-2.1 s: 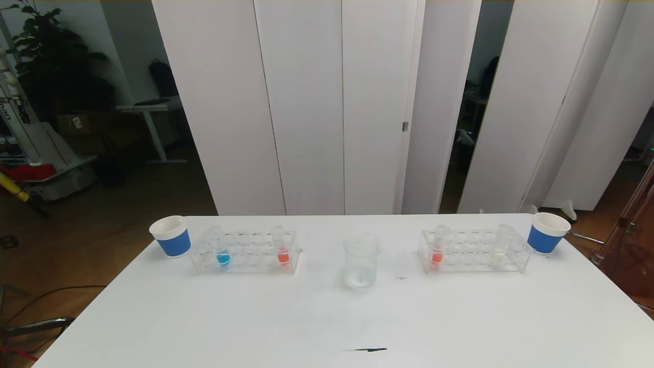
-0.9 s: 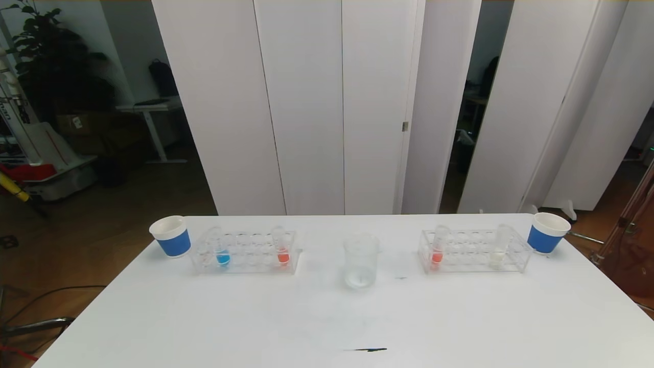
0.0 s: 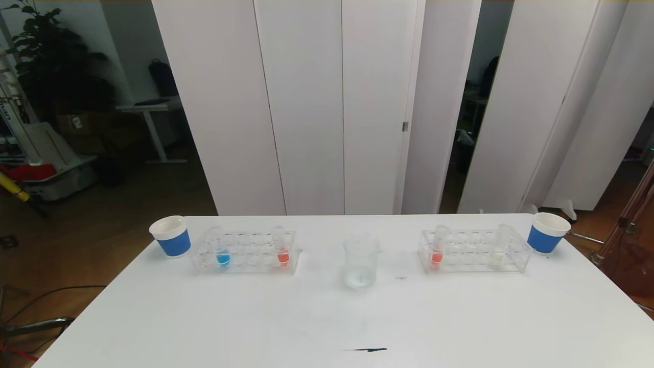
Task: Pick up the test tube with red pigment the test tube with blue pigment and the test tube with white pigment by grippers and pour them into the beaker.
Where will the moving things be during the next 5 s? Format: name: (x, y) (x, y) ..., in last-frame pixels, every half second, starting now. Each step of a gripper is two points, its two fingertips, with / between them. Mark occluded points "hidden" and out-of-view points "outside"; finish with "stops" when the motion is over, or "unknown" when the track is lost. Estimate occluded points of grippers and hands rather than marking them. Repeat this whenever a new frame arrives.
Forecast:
right gripper: outside outside outside outside (518, 208)/(578, 205) (473, 241)/(530, 240) (439, 254)/(489, 253) (426, 237)/(468, 237) (421, 230)/(461, 231) (419, 229)/(456, 230) (430, 232)/(448, 233)

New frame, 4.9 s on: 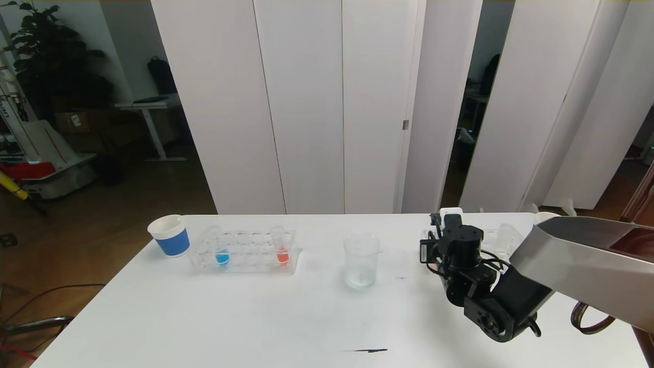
test tube with red pigment: (438, 248) (438, 247) (444, 229) (450, 210) (455, 190) (444, 174) (416, 172) (403, 173) (389, 174) (381, 179) (376, 185)
right gripper: (430, 232)/(448, 233) (430, 231)/(448, 232) (435, 214)/(453, 215) (441, 196)/(460, 197) (445, 176)/(464, 177) (430, 161)/(449, 160) (402, 160)/(420, 158) (387, 164)/(405, 159) (372, 169)/(389, 160) (364, 179)/(376, 167) (359, 191)/(365, 175)

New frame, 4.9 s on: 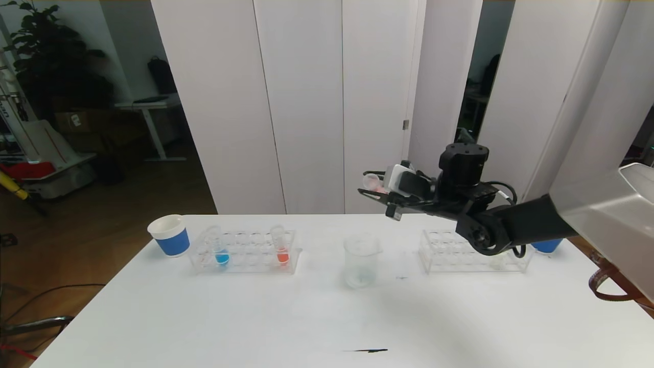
right gripper: (359, 190)/(365, 174) (360, 196)/(363, 179) (361, 200)/(361, 184) (360, 202)/(359, 186) (359, 202)/(358, 187) (358, 202)/(357, 187) (357, 202)/(356, 187) (357, 200)/(356, 186) (357, 197)/(356, 183) (358, 194)/(356, 180) (363, 181)/(361, 166)

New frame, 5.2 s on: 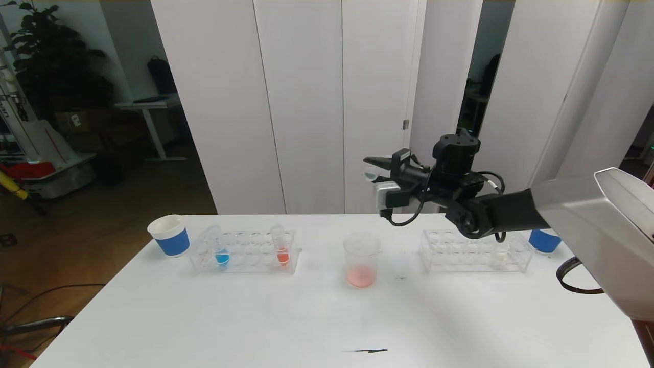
test tube with red pigment: (379, 170) (396, 164) (412, 165) (431, 165) (479, 149) (563, 129) (571, 161) (575, 191) (562, 211) (554, 224) (549, 231)
right gripper: (366, 175)/(364, 159) (382, 163)/(391, 148) (398, 154)/(417, 148) (421, 153)/(441, 152) (469, 135)/(491, 138) (552, 114)/(575, 116) (562, 147)/(584, 149) (567, 178)/(588, 180) (556, 197)/(575, 199) (548, 205)/(574, 207) (546, 199)/(585, 202)

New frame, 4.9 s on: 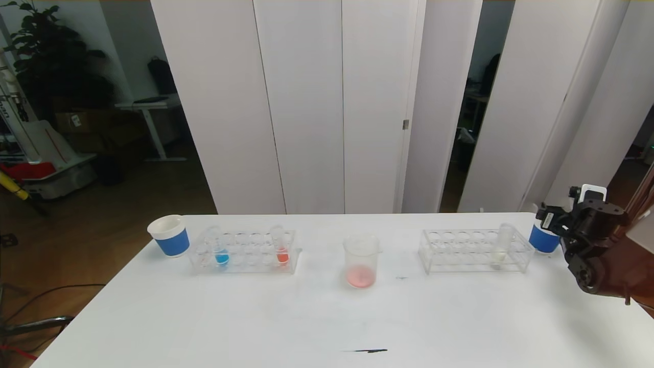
right gripper: (542, 204)/(579, 206) (559, 185)/(601, 189) (590, 171)/(636, 176) outside outside outside outside outside outside outside outside

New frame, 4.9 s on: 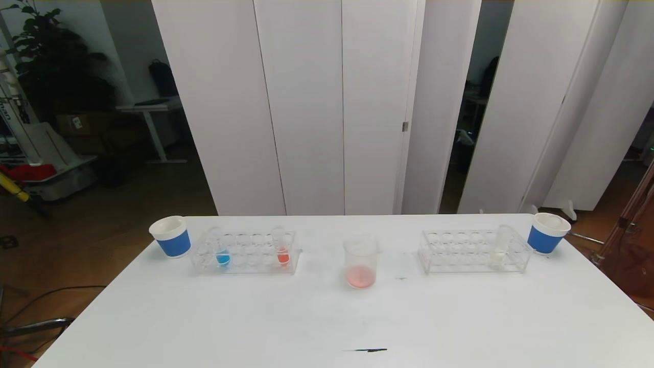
left gripper: outside outside outside outside (128, 193)/(73, 199) (188, 233)/(130, 239) (211, 243)/(158, 249) (234, 236)/(188, 242) (242, 234)/(199, 239) stops

